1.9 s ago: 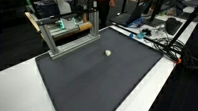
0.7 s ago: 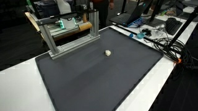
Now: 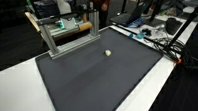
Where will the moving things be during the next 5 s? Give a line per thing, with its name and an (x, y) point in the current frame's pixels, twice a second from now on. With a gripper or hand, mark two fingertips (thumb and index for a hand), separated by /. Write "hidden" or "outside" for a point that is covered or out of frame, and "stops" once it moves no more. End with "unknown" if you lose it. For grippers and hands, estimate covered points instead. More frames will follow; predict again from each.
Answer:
wooden roller with handle: (85, 22) (85, 22) (85, 22) (85, 22) (85, 22) (85, 22) (85, 22) (86, 23) (89, 21) (93, 19) (95, 18)
human hand: (102, 9)/(103, 11) (107, 9)/(108, 11) (107, 9)/(108, 11) (108, 9)/(109, 11) (108, 9)/(109, 11) (108, 9)/(109, 11) (109, 9)/(110, 11) (109, 8)/(110, 10) (111, 9)/(112, 11) (114, 11)/(115, 13) (117, 13)/(118, 15)
gripper: outside (78, 1)/outside (79, 5)/(89, 2) (79, 8)/(89, 6) (79, 8)/(89, 6) (80, 7)/(86, 7) (81, 7)/(86, 7) (82, 8)/(86, 7) outside outside outside

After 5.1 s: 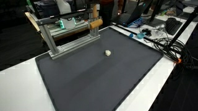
wooden roller with handle: (95, 19) (103, 29) (105, 31) (108, 35) (109, 38) (108, 42) (109, 46) (111, 46) (114, 46) (108, 44) (106, 46)
human hand: (118, 13)/(119, 15) (113, 15)/(114, 17) (113, 15)/(114, 17) (114, 13)/(115, 15) outside outside outside outside outside outside outside
gripper: outside (102, 11)/(107, 10) (103, 14)/(108, 13) (105, 18)/(110, 16) (104, 23)/(110, 21) (106, 29)/(111, 27) (107, 34)/(112, 32) (107, 38)/(112, 37) (111, 32)/(117, 30) (105, 28)/(110, 27) (104, 32)/(109, 31)

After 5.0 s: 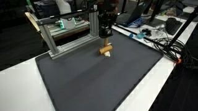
wooden roller with handle: (106, 46) (107, 47) (106, 47) (105, 47) (104, 47) (104, 45) (106, 41) (107, 45) (109, 49) (112, 51) (113, 49)
gripper: (104, 32)/(109, 31) (106, 34)/(111, 33) (105, 34)/(110, 33) (106, 35)/(111, 34) (105, 37)/(109, 36) (104, 34)/(108, 32) (107, 27)/(112, 25) (106, 34)/(110, 32) (110, 38)/(115, 36) (112, 41)/(117, 40) (109, 33)/(115, 31)

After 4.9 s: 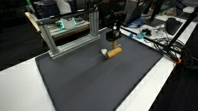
wooden roller with handle: (114, 49) (110, 48) (106, 47) (104, 43) (102, 38) (101, 33) (103, 31) (104, 31) (106, 34) (107, 38) (106, 42)
gripper: (112, 35)/(117, 33) (106, 34)/(111, 32) (105, 36)/(110, 34) (105, 37)/(110, 36) (104, 37)/(109, 36) (101, 17)/(104, 16) (109, 13)/(110, 12) (110, 15)/(110, 14) (113, 20)/(111, 18) (116, 25)/(112, 22) (114, 30)/(111, 28)

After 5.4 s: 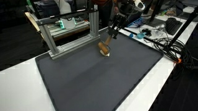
wooden roller with handle: (106, 45) (106, 47) (106, 49) (103, 50) (103, 45) (103, 44) (105, 45) (107, 46) (107, 48) (105, 49) (104, 49)
gripper: (116, 33)/(112, 30) (118, 33)/(114, 31) (117, 38)/(114, 36) (115, 40)/(112, 37) (113, 29)/(109, 27) (111, 28)/(107, 26) (110, 30)/(106, 27) (112, 33)/(108, 31) (112, 35)/(108, 32) (108, 37)/(104, 34) (110, 37)/(106, 34)

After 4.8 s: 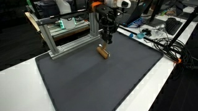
wooden roller with handle: (104, 49) (105, 48) (108, 47) (110, 45) (108, 44) (106, 42) (105, 43) (106, 46) (107, 45) (108, 42) (107, 39)
gripper: (109, 38)/(105, 35) (111, 37)/(106, 34) (113, 35)/(108, 33) (115, 36)/(110, 33) (111, 32)/(106, 30) (109, 27)/(103, 26) (109, 30)/(103, 29) (112, 36)/(106, 34) (112, 36)/(106, 34) (111, 34)/(105, 33) (111, 24)/(104, 23)

